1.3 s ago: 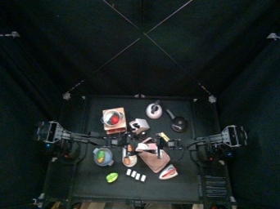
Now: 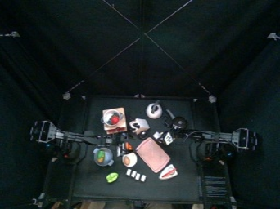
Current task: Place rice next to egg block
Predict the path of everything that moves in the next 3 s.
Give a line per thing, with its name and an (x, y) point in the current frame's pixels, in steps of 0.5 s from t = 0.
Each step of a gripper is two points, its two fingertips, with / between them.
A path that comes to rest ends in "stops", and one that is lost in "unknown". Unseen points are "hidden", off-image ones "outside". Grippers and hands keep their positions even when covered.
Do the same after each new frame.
robot's right gripper: (157, 139)/(161, 135) (158, 137)/(162, 133) (162, 138)/(167, 134) (165, 136)/(170, 132) stops

